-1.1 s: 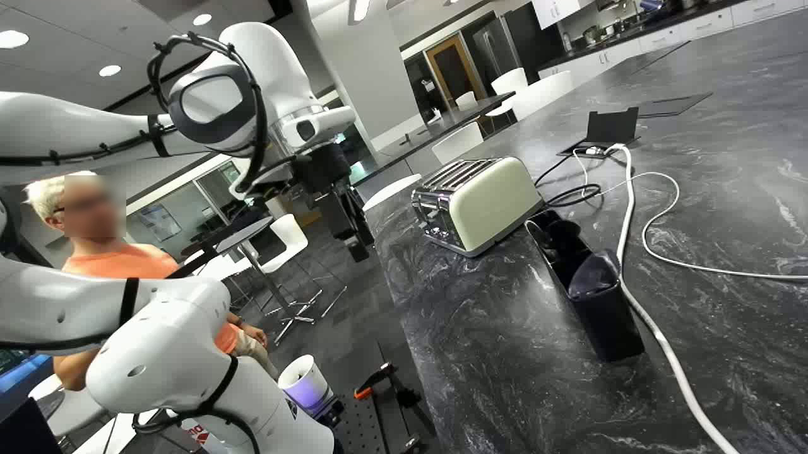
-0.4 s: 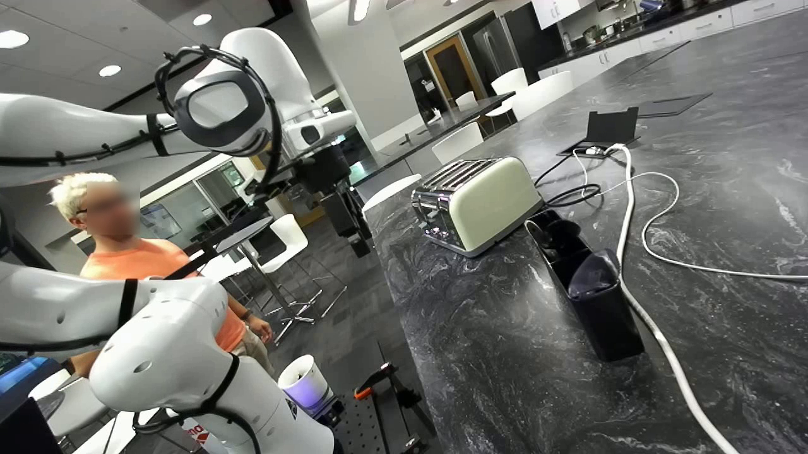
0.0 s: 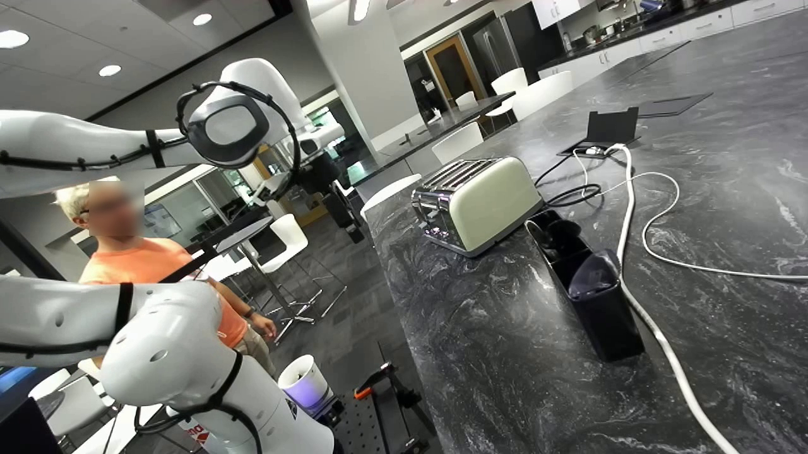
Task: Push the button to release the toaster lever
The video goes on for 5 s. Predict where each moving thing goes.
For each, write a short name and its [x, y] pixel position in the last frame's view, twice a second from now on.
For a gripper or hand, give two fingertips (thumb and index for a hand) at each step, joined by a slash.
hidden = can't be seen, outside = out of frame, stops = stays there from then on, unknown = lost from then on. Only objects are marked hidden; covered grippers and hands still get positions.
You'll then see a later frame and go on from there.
human hand on the right: [274, 328]/[274, 339] [271, 329]/[271, 339] [270, 330]/[270, 340] [274, 330]/[275, 340] [279, 325]/[279, 335] [285, 318]/[284, 329] [289, 313]/[287, 324] stops
gripper: [362, 239]/[358, 227] [378, 226]/[374, 217] [388, 230]/[382, 224] [394, 230]/[387, 224] [393, 226]/[387, 220] [400, 222]/[393, 216] [416, 237]/[412, 233] [416, 238]/[416, 237] stops

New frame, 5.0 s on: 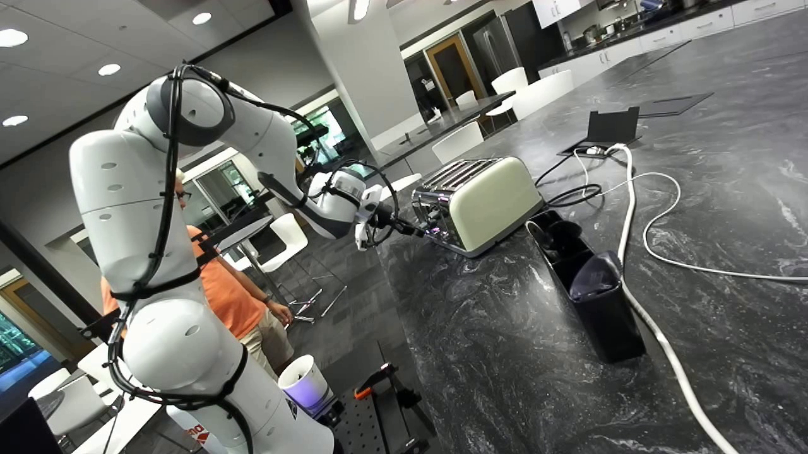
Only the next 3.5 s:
chrome toaster lever: [431, 231] [431, 231] [425, 215] stops
gripper: [421, 234]/[421, 234] [422, 235]/[422, 235] [423, 234]/[423, 234] [424, 235]/[424, 234] [424, 234]/[424, 234] [424, 233]/[424, 233] [423, 232]/[423, 232] [396, 235]/[396, 234]

